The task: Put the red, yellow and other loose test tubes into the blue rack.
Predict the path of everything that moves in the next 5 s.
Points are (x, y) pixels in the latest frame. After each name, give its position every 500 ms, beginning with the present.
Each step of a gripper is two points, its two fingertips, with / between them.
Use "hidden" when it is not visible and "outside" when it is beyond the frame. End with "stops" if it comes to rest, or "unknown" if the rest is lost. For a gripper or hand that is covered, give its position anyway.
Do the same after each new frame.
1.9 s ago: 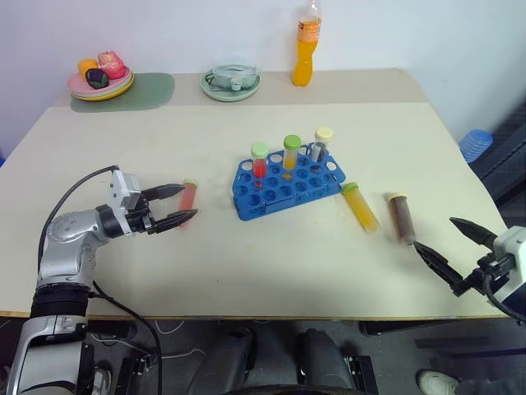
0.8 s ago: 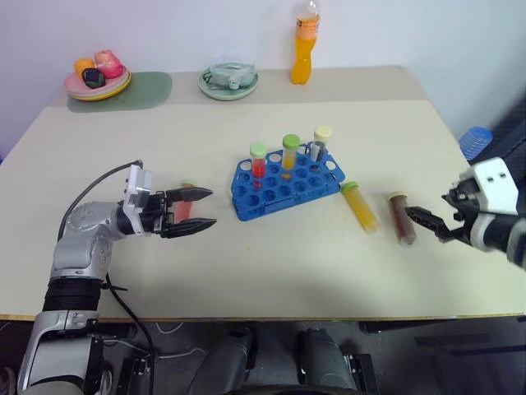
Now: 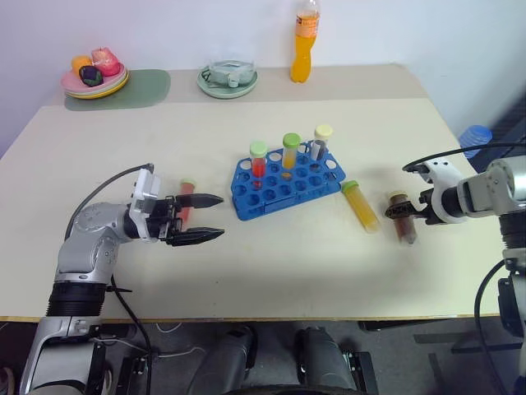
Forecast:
brown test tube with cream cap: (403, 217) (401, 217) (334, 178) (320, 151) (322, 155) (323, 159) (323, 162) (325, 164) stops
left gripper: (224, 200)/(225, 231) (222, 205)/(224, 236) (225, 203)/(228, 234) (228, 203)/(233, 233) (229, 202)/(235, 232) (231, 202)/(237, 231) (233, 199)/(241, 229) (237, 200)/(244, 230) (241, 201)/(247, 230) (243, 204)/(250, 234) (244, 206)/(251, 236)
right gripper: (385, 214)/(392, 209) (385, 213)/(392, 208) (323, 178)/(335, 165) (309, 146)/(325, 138) (311, 148)/(328, 142) (312, 151)/(332, 144) (312, 155)/(339, 144) (328, 174)/(345, 168) (345, 194)/(352, 192) (336, 196)/(342, 191) (345, 198)/(351, 193)

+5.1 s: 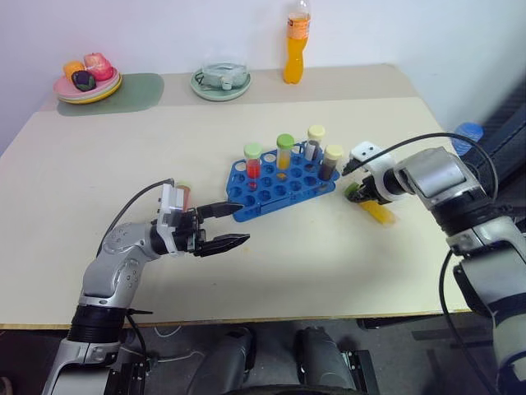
yellow test tube with green cap: (371, 205) (324, 237) (294, 175) (285, 155) (289, 161) (294, 162) (295, 162) (293, 164) (289, 165) (286, 174) (286, 174)
left gripper: (244, 206)/(251, 236) (245, 204)/(251, 234) (242, 202)/(249, 231) (238, 201)/(245, 230) (234, 201)/(242, 230) (233, 201)/(241, 230) (233, 201)/(241, 230) (233, 201)/(241, 230) (233, 201)/(240, 230) (230, 198)/(239, 225) (219, 194)/(231, 218)
right gripper: (348, 198)/(354, 193) (301, 235)/(313, 215) (279, 159)/(299, 150) (274, 135)/(298, 132) (280, 144)/(302, 142) (285, 145)/(307, 142) (286, 146)/(308, 144) (283, 148)/(306, 145) (279, 150)/(302, 147) (275, 160)/(295, 158) (275, 160)/(295, 158)

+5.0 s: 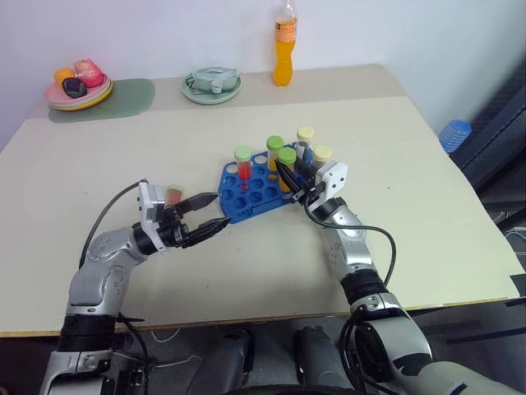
brown test tube with cream cap: (318, 168) (319, 168) (321, 167) (322, 167) (326, 167) stops
yellow test tube with green cap: (286, 174) (287, 175) (288, 179) (291, 178) (294, 177) stops
red test tube with pale green cap: (172, 209) (173, 209) (173, 209) (175, 208) (177, 205) (180, 204) (168, 205) (168, 197) (214, 166) (264, 176) (267, 177)
left gripper: (219, 194)/(231, 218) (195, 210)/(207, 233) (197, 197)/(210, 220) (175, 174)/(198, 179) (176, 173)/(184, 179) (168, 174)/(179, 189) (176, 188)/(180, 193) (176, 186)/(179, 190) (211, 153)/(224, 160) (260, 164)/(275, 174) (263, 164)/(278, 175)
right gripper: (275, 160)/(295, 158) (276, 161)/(296, 160) (271, 168)/(302, 148) (301, 215)/(329, 188) (318, 204)/(342, 173) (325, 202)/(349, 171) (323, 202)/(350, 172) (321, 196)/(348, 167) (330, 220)/(357, 199) (348, 255)/(375, 231) (360, 249)/(390, 225)

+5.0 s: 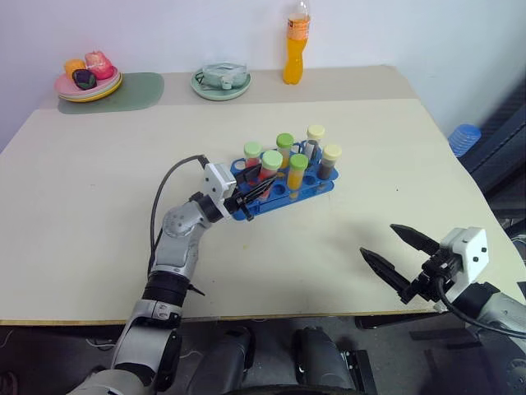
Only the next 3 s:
red test tube with pale green cap: (267, 177) (270, 176) (274, 175) (276, 181) (273, 193) stops
left gripper: (263, 164)/(278, 175) (266, 164)/(281, 174) (269, 164)/(285, 173) (271, 170)/(287, 179) (270, 166)/(291, 188) (215, 186)/(233, 207) (181, 205)/(200, 225)
right gripper: (360, 249)/(390, 225) (364, 246)/(395, 223) (365, 245)/(397, 223) (364, 243)/(396, 220) (365, 243)/(398, 221) (371, 237)/(402, 216) (386, 234)/(417, 214)

